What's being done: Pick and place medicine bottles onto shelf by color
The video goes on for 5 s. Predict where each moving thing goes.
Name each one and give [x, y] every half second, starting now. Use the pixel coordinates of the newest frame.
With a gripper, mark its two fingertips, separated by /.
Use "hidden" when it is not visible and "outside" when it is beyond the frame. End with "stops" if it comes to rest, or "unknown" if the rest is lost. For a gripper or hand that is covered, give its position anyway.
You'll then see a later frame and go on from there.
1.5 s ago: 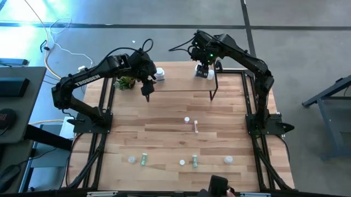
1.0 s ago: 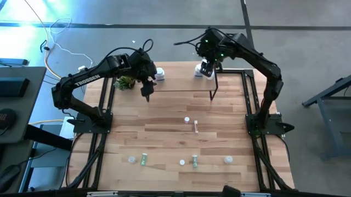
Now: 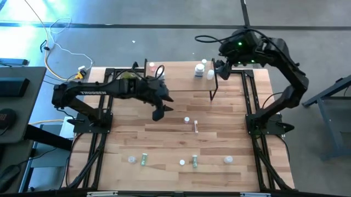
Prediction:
robot's left gripper: [173, 103]/[173, 110] [177, 108]/[177, 116] [163, 129]/[163, 137] [144, 149]/[145, 157] [134, 153]/[135, 162] [132, 154]/[133, 162] [131, 155]/[133, 163] [131, 157]/[132, 162] [140, 151]/[141, 156] [153, 120]/[154, 125] [157, 83]/[157, 88]

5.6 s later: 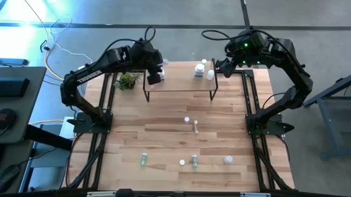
white medicine bottle: [164, 63] hidden hidden [167, 84] stops
robot's left gripper: [160, 60]/[162, 65] [166, 72]/[166, 78] [166, 80]/[166, 85] [167, 82]/[166, 87] [165, 81]/[165, 86] [165, 81]/[164, 87] [165, 79]/[165, 86] [165, 77]/[164, 84] [166, 80]/[165, 87] [165, 77]/[164, 85] [165, 77]/[164, 85]
robot's right gripper: [220, 63]/[226, 56] [220, 61]/[227, 55] [220, 61]/[227, 55] [220, 61]/[227, 55] [220, 61]/[227, 55] [220, 61]/[227, 55] [220, 61]/[227, 55] [220, 61]/[227, 56] [221, 64]/[228, 59] [222, 65]/[229, 59] [218, 74]/[225, 68]

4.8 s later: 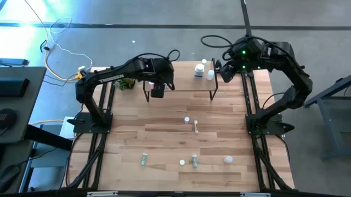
robot's left gripper: [165, 77]/[164, 84] [164, 79]/[164, 87] [160, 91]/[161, 100] [149, 97]/[151, 105] [149, 106]/[151, 114] [150, 108]/[152, 117] [146, 117]/[147, 126] [143, 120]/[144, 128] stops
robot's right gripper: [220, 70]/[227, 64] [213, 81]/[219, 75] [201, 98]/[204, 90] [201, 110]/[203, 101] [201, 131]/[202, 122] [193, 150]/[191, 141] [184, 160]/[183, 151] [181, 163]/[180, 154] [181, 166]/[180, 157] stops

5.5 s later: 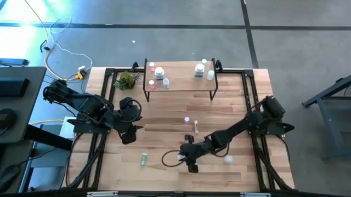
yellow bottle with white cap: [180, 157] [179, 131] [191, 99] [198, 79] [197, 81] [197, 82] [198, 82] stops
robot's left gripper: [142, 118]/[143, 127] [142, 118]/[143, 126] [142, 117]/[144, 125] [143, 114]/[145, 122] [144, 108]/[147, 116] [144, 106]/[147, 114] [144, 106]/[147, 114] [144, 108]/[146, 116] [144, 109]/[146, 117] [139, 114]/[143, 120] [138, 130]/[144, 136]
robot's right gripper: [179, 160]/[179, 156] [176, 133]/[177, 129] [187, 98]/[189, 94] [200, 74]/[202, 71] [198, 80]/[200, 77] [195, 83]/[197, 81] [197, 82]/[200, 80] [197, 83]/[201, 79] [198, 81]/[202, 76] [200, 77]/[204, 73] [202, 76]/[206, 72]

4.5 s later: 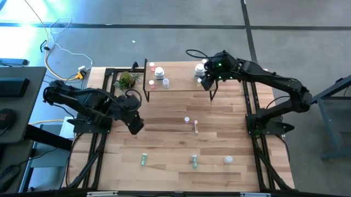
robot's left gripper: [139, 114]/[143, 120] [138, 130]/[144, 136] [132, 144]/[139, 150] [134, 152]/[141, 156] [137, 158]/[144, 161] [139, 159]/[146, 162] [139, 160]/[146, 163] [141, 161]/[145, 163] [147, 162]/[150, 165] [163, 156]/[165, 159] [181, 144]/[182, 148]
robot's right gripper: [200, 77]/[204, 73] [202, 76]/[206, 72] [202, 77]/[206, 72] [200, 84]/[204, 79] [197, 95]/[201, 90] [197, 104]/[200, 98] [198, 106]/[201, 100] [198, 106]/[201, 100] [199, 117]/[201, 111] [199, 116]/[201, 110] [202, 102]/[203, 96]

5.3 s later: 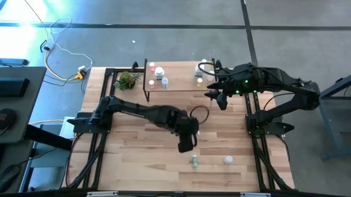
green bottle with white cap: hidden [191, 108] [173, 93] [160, 95] [163, 100] [169, 103] [170, 103] [171, 101] stops
robot's left gripper: [190, 134]/[191, 137] [191, 113]/[192, 116] [172, 95]/[173, 99] [157, 97]/[158, 100] [165, 103]/[166, 106] [171, 105]/[172, 108] [172, 104]/[173, 108] [173, 103]/[173, 107] stops
robot's right gripper: [205, 94]/[207, 88] [207, 87]/[210, 81] [212, 80]/[215, 74] [203, 76]/[206, 70] [191, 82]/[193, 74] [179, 98]/[178, 88] [171, 104]/[170, 94] [170, 105]/[169, 96] [169, 103]/[169, 98] stops

